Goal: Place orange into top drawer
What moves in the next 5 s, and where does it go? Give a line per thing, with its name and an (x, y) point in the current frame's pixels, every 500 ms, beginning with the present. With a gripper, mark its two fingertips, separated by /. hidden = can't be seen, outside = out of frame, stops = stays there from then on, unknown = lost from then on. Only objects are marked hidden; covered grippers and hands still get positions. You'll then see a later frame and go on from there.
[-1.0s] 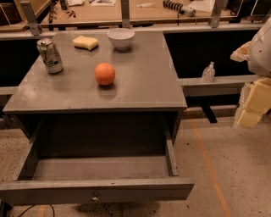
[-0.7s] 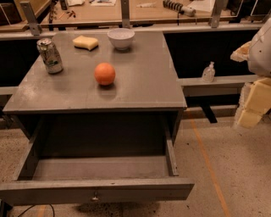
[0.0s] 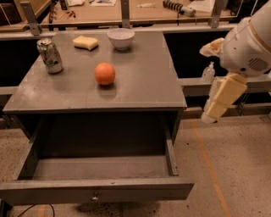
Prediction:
orange: (105, 74) (105, 74) (105, 74) (105, 74) (105, 74) (105, 74) (105, 73) (105, 72) (111, 74) (120, 72) (122, 71)
white robot gripper with yellow fingers: (206, 120)/(201, 52) (168, 106)/(167, 49) (151, 100)/(153, 49) (139, 96)/(144, 48) (119, 89)/(127, 46) (108, 88)/(119, 50) (103, 86)/(113, 56) (100, 84)/(108, 61) (105, 85)/(112, 64) (113, 85)/(120, 61) (116, 85)/(123, 61)

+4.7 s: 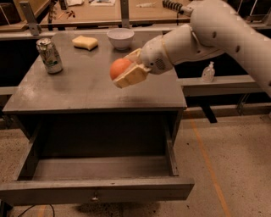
orange: (122, 71) (122, 72) (123, 87) (126, 109) (128, 131) (127, 136) (126, 142) (125, 147) (124, 151) (124, 156) (127, 159)
white robot gripper with yellow fingers: (116, 84)/(123, 60) (116, 85)/(123, 61) (116, 100)/(124, 76) (117, 122)/(125, 98) (118, 143)/(127, 120) (117, 148)/(127, 126) (116, 153)/(126, 132) (116, 158)/(126, 138) (115, 162)/(124, 142) (112, 167)/(126, 140) (113, 162)/(130, 133)

